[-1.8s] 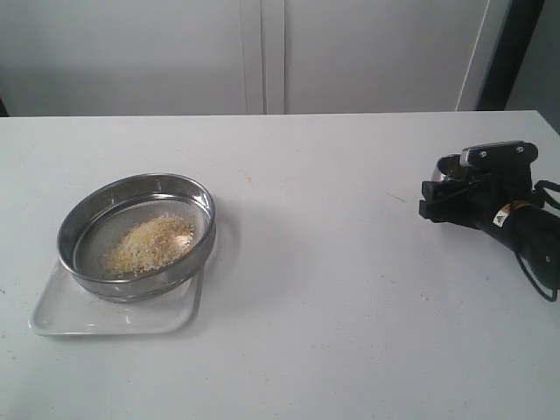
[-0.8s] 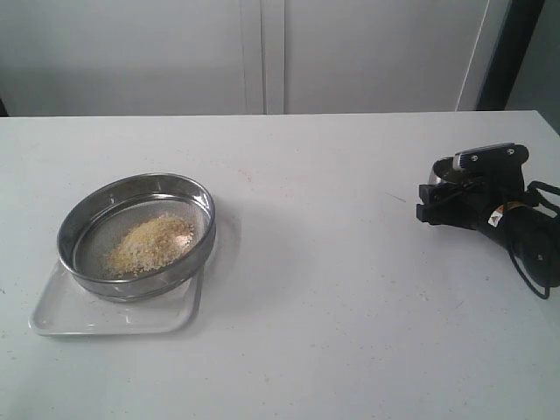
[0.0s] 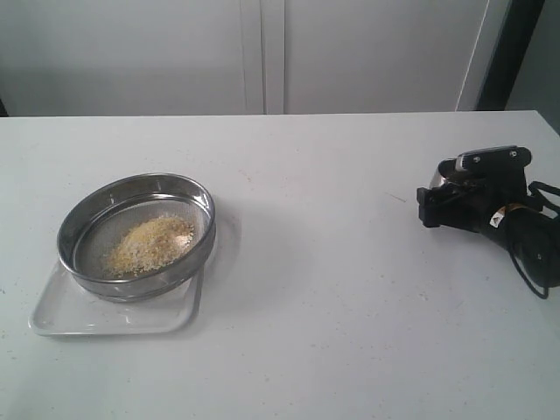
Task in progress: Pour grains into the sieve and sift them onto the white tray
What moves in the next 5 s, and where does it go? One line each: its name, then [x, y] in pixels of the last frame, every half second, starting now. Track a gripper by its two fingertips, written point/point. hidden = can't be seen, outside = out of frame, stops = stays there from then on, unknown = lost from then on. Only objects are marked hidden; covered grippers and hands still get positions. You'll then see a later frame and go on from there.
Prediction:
robot's right gripper: [423, 196]/[482, 188] [428, 196]/[489, 190] [434, 144]/[500, 134] [481, 98]/[509, 96] [534, 109]/[535, 109] outside outside outside outside stops

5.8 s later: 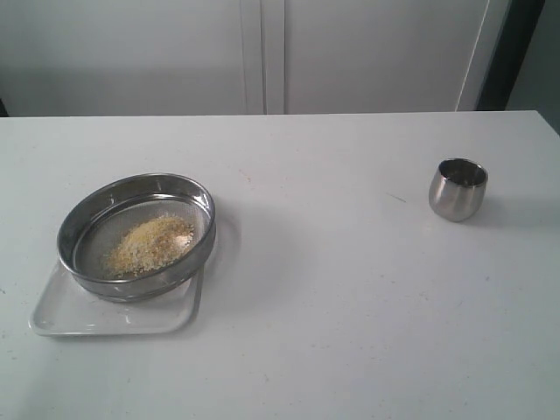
robot's left gripper: outside outside outside outside outside outside outside [40, 216]/[43, 215] [33, 209]/[62, 205] [38, 208]/[68, 203] [59, 244]/[87, 239]

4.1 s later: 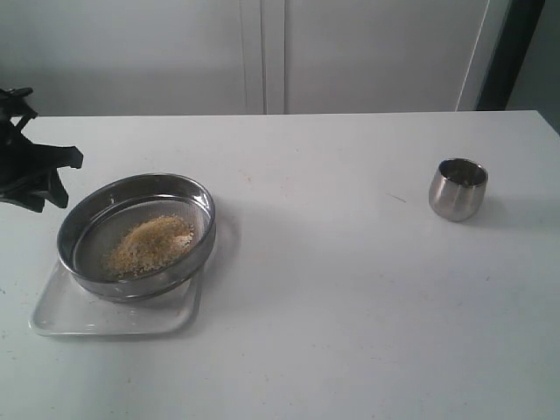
round metal sieve: [136, 236] [136, 236] [136, 236] [141, 237] [138, 234] [127, 228] [118, 232] [122, 237] [119, 235] [116, 234] [114, 227]
robot's left gripper: [34, 205]/[64, 201] [42, 222]/[72, 217] [63, 245]/[91, 240] [72, 244]/[79, 243] [69, 242]/[76, 241] [52, 229]/[60, 228] [46, 234]/[53, 233] [49, 234]/[56, 233] [50, 232]/[57, 232] [42, 230]/[50, 230] [45, 228]/[53, 227]

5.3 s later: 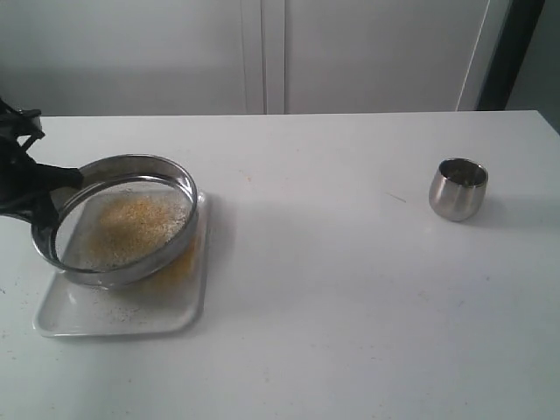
round metal sieve: [115, 220] [113, 237] [122, 237] [120, 228] [120, 221] [113, 217] [133, 224] [139, 220] [139, 219] [139, 219] [136, 225]
robot's left gripper: [44, 222]/[52, 222] [46, 231]/[53, 231] [38, 210]/[46, 210] [44, 225]/[51, 225] [49, 229]/[56, 228] [43, 223]/[51, 222] [59, 227]/[66, 227] [72, 226]/[79, 225] [64, 218]/[71, 217] stops

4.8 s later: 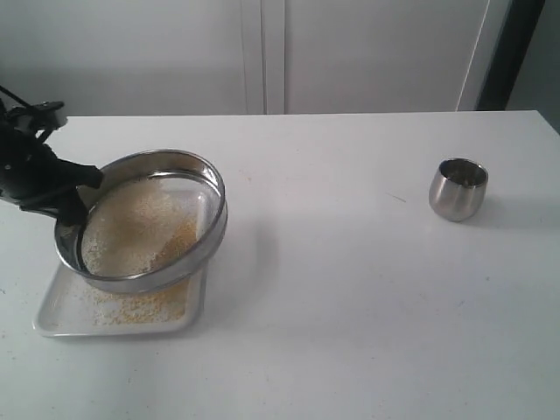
round metal sieve: [141, 221] [128, 231] [132, 236] [134, 240] [133, 244] [128, 241] [127, 229] [139, 237] [151, 225] [137, 231] [133, 230]
robot's left gripper: [68, 219]/[75, 219] [59, 226]/[67, 226] [51, 228]/[59, 228] [58, 223]/[66, 224] [57, 223]/[65, 223] [63, 215]/[71, 215] [59, 228]/[66, 228] [58, 233]/[66, 233] [75, 220]/[83, 220] [68, 225]/[76, 225] [50, 234]/[58, 233]

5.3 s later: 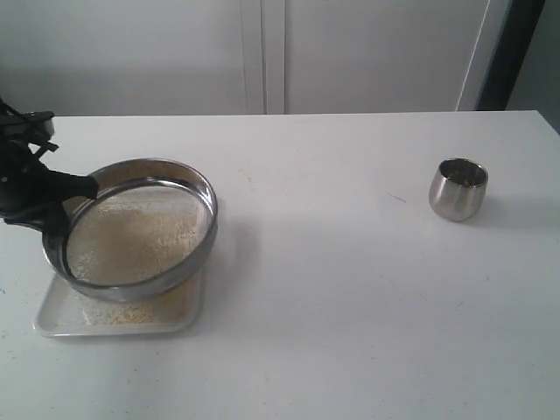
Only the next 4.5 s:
round metal sieve: [130, 230] [118, 246] [123, 220] [136, 223] [149, 227] [172, 231] [212, 237] [251, 242] [295, 248] [333, 259]
robot's left gripper: [52, 229]/[60, 228] [41, 229]/[49, 230] [47, 218]/[55, 217] [47, 230]/[55, 229] [60, 233]/[68, 231] [109, 243]/[117, 242] [149, 211]/[157, 211] [169, 213]/[177, 215] [220, 216]/[227, 218] [268, 231]/[275, 233]

